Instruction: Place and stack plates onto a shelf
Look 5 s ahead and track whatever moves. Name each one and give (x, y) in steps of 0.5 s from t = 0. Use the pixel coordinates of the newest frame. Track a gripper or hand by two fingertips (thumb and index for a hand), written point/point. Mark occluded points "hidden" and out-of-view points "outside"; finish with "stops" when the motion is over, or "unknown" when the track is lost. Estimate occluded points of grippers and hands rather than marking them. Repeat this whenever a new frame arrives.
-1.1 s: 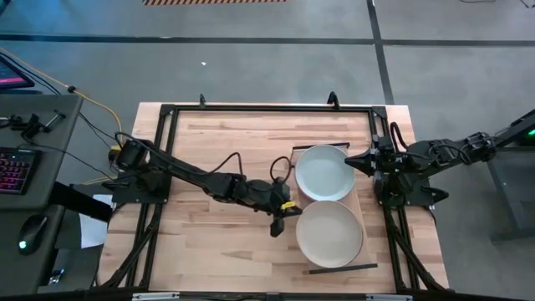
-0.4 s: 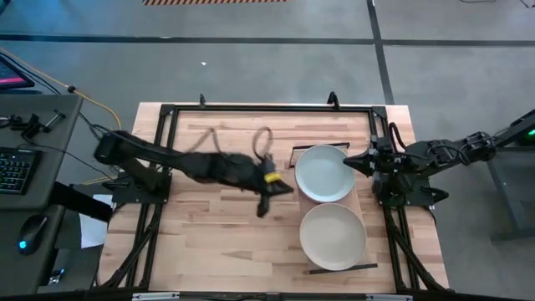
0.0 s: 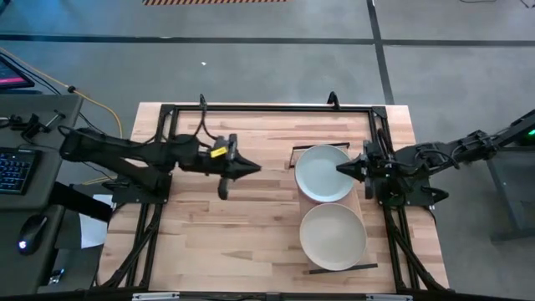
robot's left gripper: (262, 169)/(262, 169) (250, 163)/(250, 163) (244, 161)/(244, 161) (222, 158)/(222, 158) (210, 160)/(210, 160) (213, 167)/(213, 167) stops
robot's right gripper: (337, 168)/(337, 168) (338, 165)/(338, 165) (342, 162)/(342, 162) (345, 160)/(345, 160) (345, 159)/(345, 159) (345, 159)/(345, 159) (347, 164)/(347, 164) (359, 165)/(359, 165) (357, 166)/(357, 166) (348, 169)/(348, 169) (343, 174)/(343, 174)

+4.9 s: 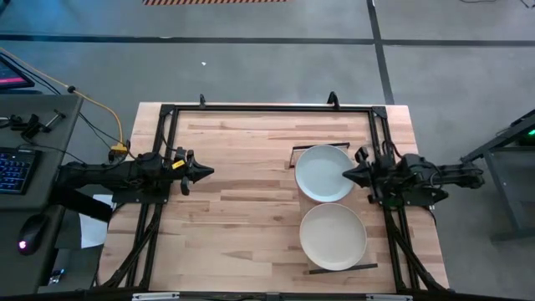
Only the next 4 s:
human hand: outside outside outside outside outside outside (1, 256)/(10, 244) (8, 237)/(19, 223) (13, 234)/(24, 219)

